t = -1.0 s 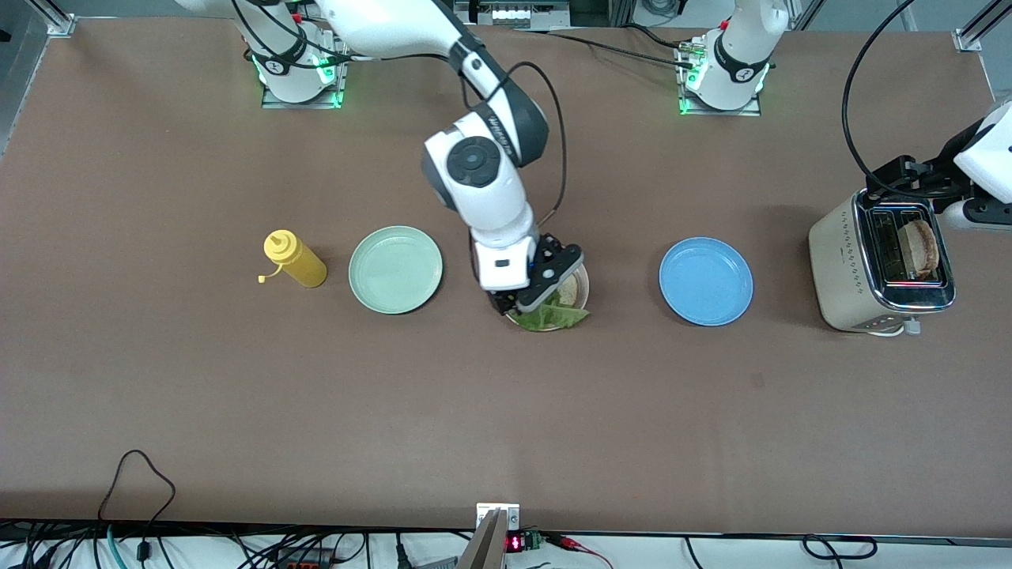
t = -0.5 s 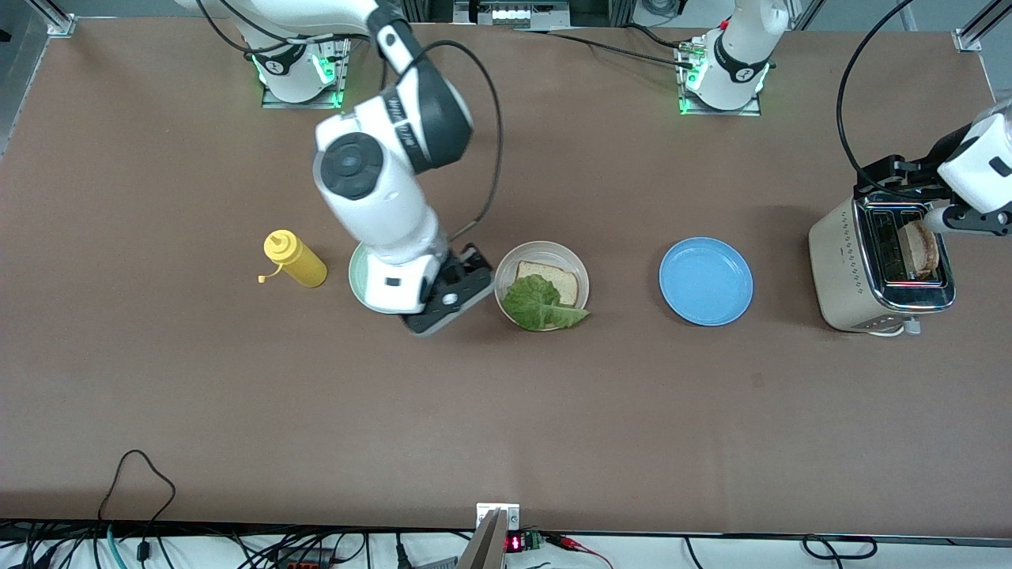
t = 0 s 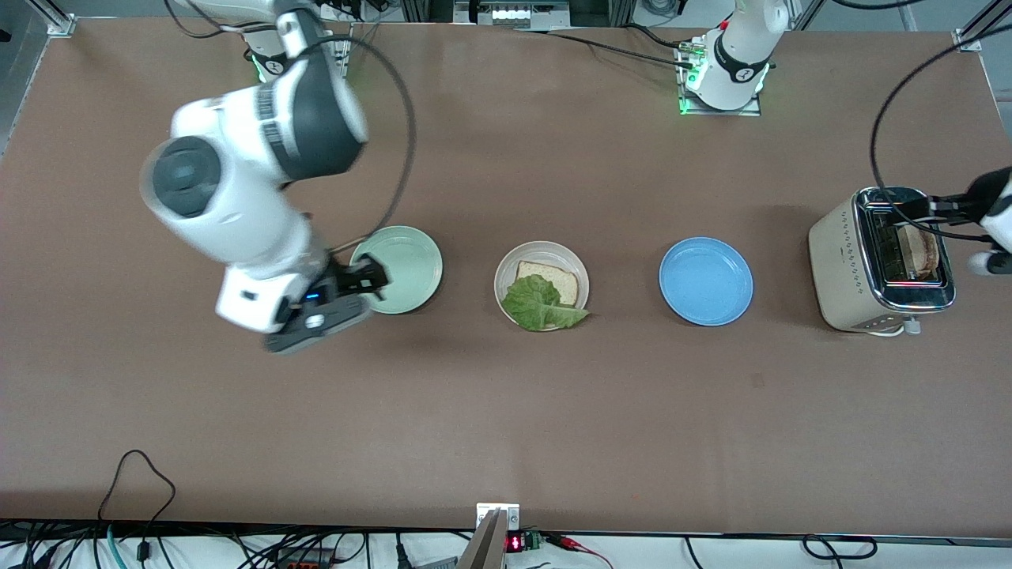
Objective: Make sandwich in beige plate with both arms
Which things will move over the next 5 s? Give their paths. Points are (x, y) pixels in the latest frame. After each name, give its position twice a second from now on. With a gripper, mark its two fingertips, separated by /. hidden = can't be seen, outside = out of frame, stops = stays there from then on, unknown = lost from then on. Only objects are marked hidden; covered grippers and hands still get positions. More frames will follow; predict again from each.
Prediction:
toasted bread slice: (917, 248) (917, 248) (917, 248) (923, 246) (931, 244) (938, 230) (827, 228) (701, 244) (628, 270) (555, 297) (550, 291)
robot's left gripper: (891, 221)/(950, 220) (941, 249)/(999, 248) (905, 251)/(956, 253) (912, 242)/(930, 243) (932, 239)/(938, 240) (964, 208)/(970, 208) (863, 214)/(868, 216) (710, 239)/(712, 240) (619, 288)/(621, 288) (572, 289)/(574, 289) (565, 277)/(567, 278)
robot's right gripper: (321, 321)/(375, 298) (190, 309)/(249, 297) (127, 274)/(189, 268) (88, 223)/(153, 224) (109, 190)/(172, 192) (104, 190)/(166, 193) (108, 190)/(171, 192) (108, 190)/(171, 192) (114, 190)/(177, 191) (98, 205)/(163, 205) (92, 200)/(157, 201)

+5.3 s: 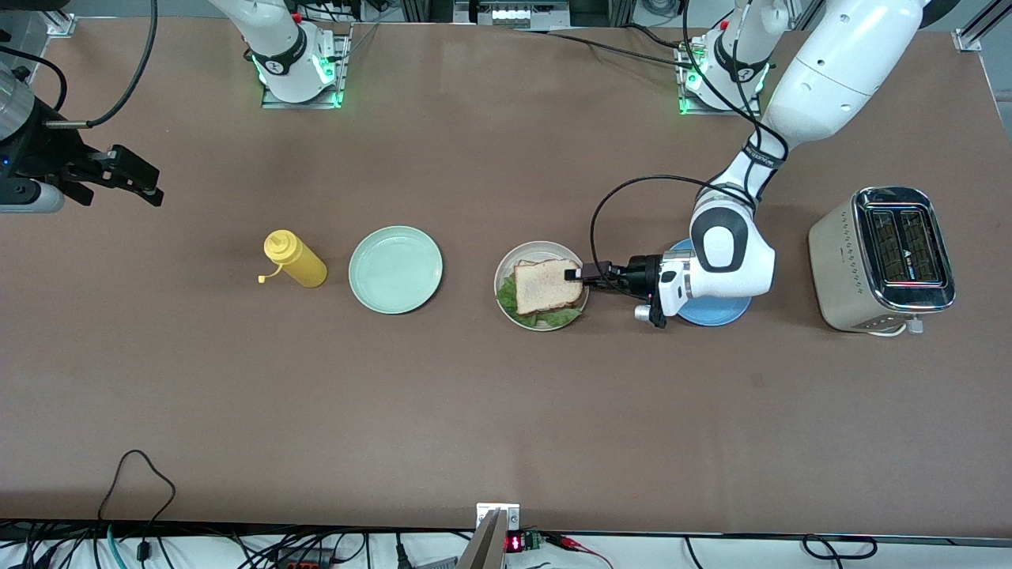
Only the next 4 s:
robot's left gripper: (565, 276)/(573, 281) (589, 274)/(607, 291) (624, 268)/(646, 292) (673, 257)/(702, 286) (741, 252)/(783, 279) (820, 223)/(879, 247) (841, 204)/(907, 219) (857, 212)/(924, 221) (856, 204)/(922, 214)

